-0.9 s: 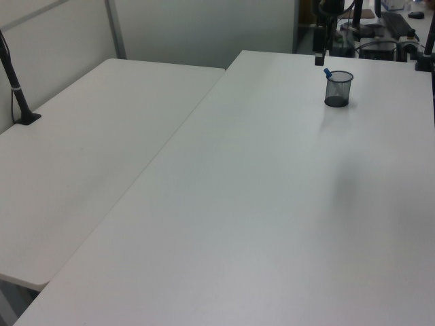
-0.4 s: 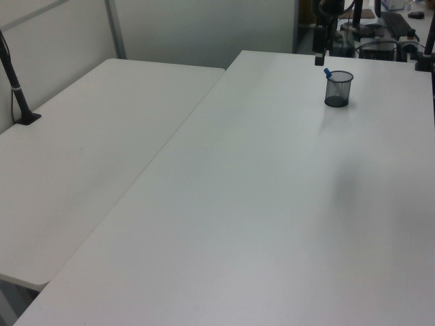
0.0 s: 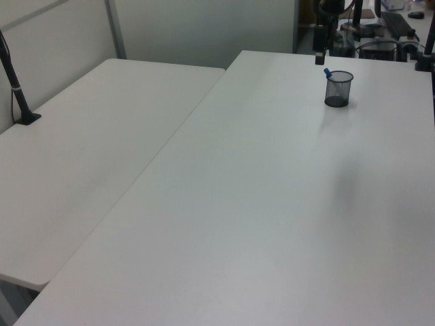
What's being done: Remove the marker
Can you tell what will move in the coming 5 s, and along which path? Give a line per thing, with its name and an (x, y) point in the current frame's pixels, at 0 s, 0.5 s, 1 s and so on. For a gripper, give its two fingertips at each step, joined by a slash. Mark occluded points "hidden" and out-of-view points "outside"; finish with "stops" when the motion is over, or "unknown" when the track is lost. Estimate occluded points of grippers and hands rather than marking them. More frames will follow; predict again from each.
white marker with blue cap: (336, 86) (336, 86) (336, 86) (336, 86) (336, 86) (336, 86) (339, 73) (347, 58) (342, 80) (337, 103) (331, 120)
gripper: (329, 50)/(320, 64) (330, 46)/(323, 59) (329, 48)/(324, 61) (326, 59)/(322, 71) (328, 70)/(326, 76) (328, 73)/(328, 75) (330, 60)/(329, 63) (338, 40)/(337, 42) (331, 66)/(331, 68) (325, 91)/(324, 93) (323, 96)/(321, 103)

